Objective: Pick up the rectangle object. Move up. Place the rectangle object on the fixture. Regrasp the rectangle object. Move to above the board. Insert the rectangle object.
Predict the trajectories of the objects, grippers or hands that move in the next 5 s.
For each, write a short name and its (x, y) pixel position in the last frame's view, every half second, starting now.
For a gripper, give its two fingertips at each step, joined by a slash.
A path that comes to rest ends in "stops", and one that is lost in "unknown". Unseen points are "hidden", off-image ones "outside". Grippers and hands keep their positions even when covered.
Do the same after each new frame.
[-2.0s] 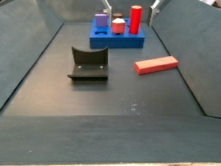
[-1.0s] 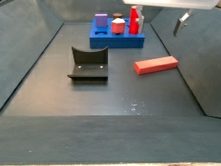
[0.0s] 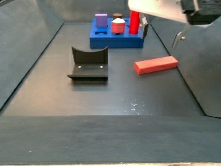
red rectangular block: (156, 65) (156, 65) (156, 65) (156, 65) (156, 65) (156, 65) (156, 66) (156, 65) (157, 62) (157, 58) (161, 48)
gripper: (145, 38)/(171, 47) (146, 43)/(167, 55) (150, 49)/(165, 62) (151, 56)/(164, 69) (151, 60)/(163, 72) (150, 62)/(161, 75) (152, 64)/(159, 72) (153, 64)/(158, 70) (153, 64)/(158, 70) (154, 59)/(159, 64) (156, 49)/(162, 55)

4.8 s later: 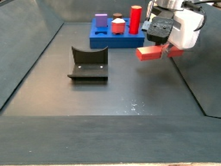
red rectangular block: (160, 52) (162, 43) (165, 30) (160, 22) (155, 15) (146, 10) (132, 11) (121, 13) (111, 15) (103, 17) (95, 21)
gripper: (156, 52)/(161, 58) (157, 43)/(163, 48) (161, 30)/(167, 35) (166, 15)/(173, 19) (153, 12)/(164, 16) (139, 11)/(152, 15) (125, 11)/(139, 14) (113, 14)/(127, 16) (103, 15)/(117, 16) (95, 15)/(108, 15) (86, 14)/(100, 15)

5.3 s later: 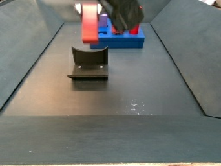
red rectangular block: (90, 23) (89, 36) (89, 50) (89, 54) (89, 53) stops
gripper: (83, 17)/(96, 18) (85, 39)/(97, 38) (84, 54)/(95, 53) (77, 54)/(101, 54) (73, 38)/(100, 38) (70, 20)/(99, 19) outside outside outside outside outside

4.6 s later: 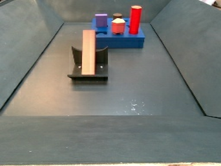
red rectangular block: (89, 52) (89, 52) (89, 52) (89, 52) (88, 50) (87, 48) (78, 32) (67, 9) (82, 1) hidden hidden
gripper: outside outside outside (75, 14)/(102, 11) (77, 33)/(102, 31) (83, 39)/(94, 38) (72, 17)/(85, 17) outside outside outside outside

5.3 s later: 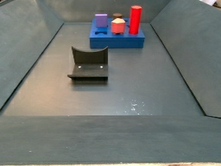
red rectangular block: hidden hidden hidden hidden (113, 1) (111, 1) (106, 1) (103, 1) (101, 2) (102, 3) (102, 4)

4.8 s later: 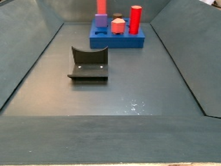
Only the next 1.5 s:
red rectangular block: (102, 3) (102, 6) (103, 8) (103, 9)
gripper: outside outside (100, 1)/(107, 2) (100, 1)/(107, 2)

